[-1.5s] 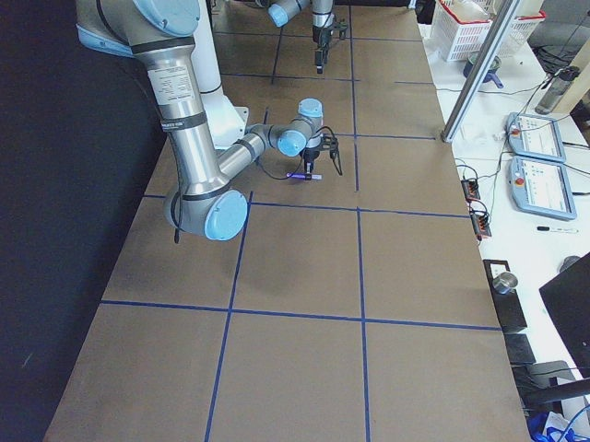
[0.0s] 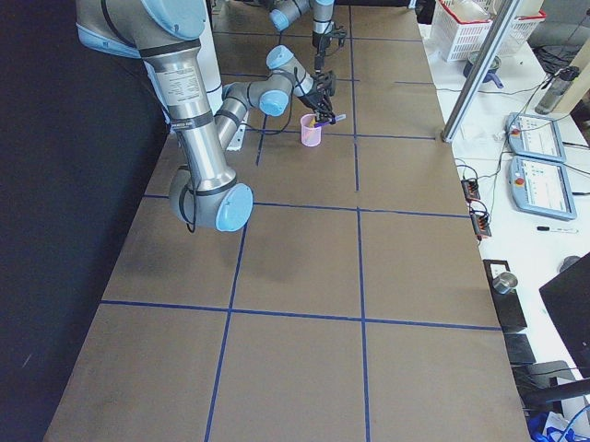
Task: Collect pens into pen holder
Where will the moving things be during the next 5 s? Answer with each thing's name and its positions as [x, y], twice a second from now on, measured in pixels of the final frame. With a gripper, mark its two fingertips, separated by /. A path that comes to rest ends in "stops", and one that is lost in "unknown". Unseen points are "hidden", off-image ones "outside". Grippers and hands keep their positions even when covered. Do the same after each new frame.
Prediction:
purple pen: [330, 121] [325, 117] [321, 114] [318, 113] [316, 118] [314, 123] stops
robot's left gripper: [320, 68]/[317, 79] [320, 70]/[317, 81] [320, 71]/[317, 82] [321, 71]/[317, 82] [321, 71]/[317, 82] [321, 70]/[317, 81] [321, 70]/[318, 80] [325, 66]/[322, 76] [333, 48]/[329, 58] [339, 17]/[334, 25] outside/[330, 1]
robot's right gripper: [334, 120]/[334, 123] [325, 111]/[325, 114] [323, 110]/[323, 113] [323, 112]/[322, 115] [320, 106]/[319, 117] [316, 97]/[314, 115] [315, 112]/[312, 129] [321, 122]/[321, 139] [331, 145]/[336, 164] [332, 187]/[343, 209] [317, 245]/[327, 273]

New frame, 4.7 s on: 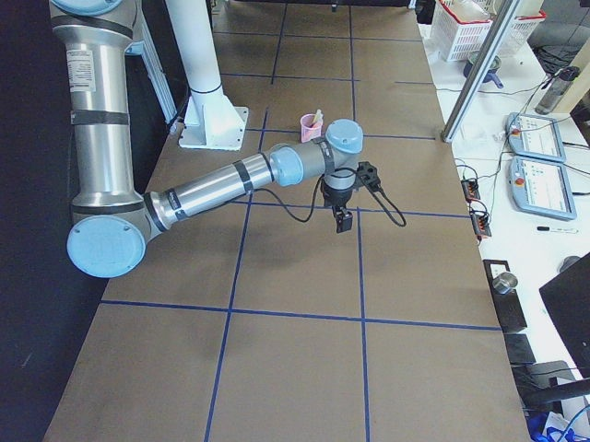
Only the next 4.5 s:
robot's left gripper: [339, 7]/[333, 15] outside outside outside stops
robot's right gripper: [328, 208]/[339, 231] [308, 261]/[316, 291] [294, 276]/[298, 308] [288, 279]/[292, 311] [288, 278]/[291, 309] stops

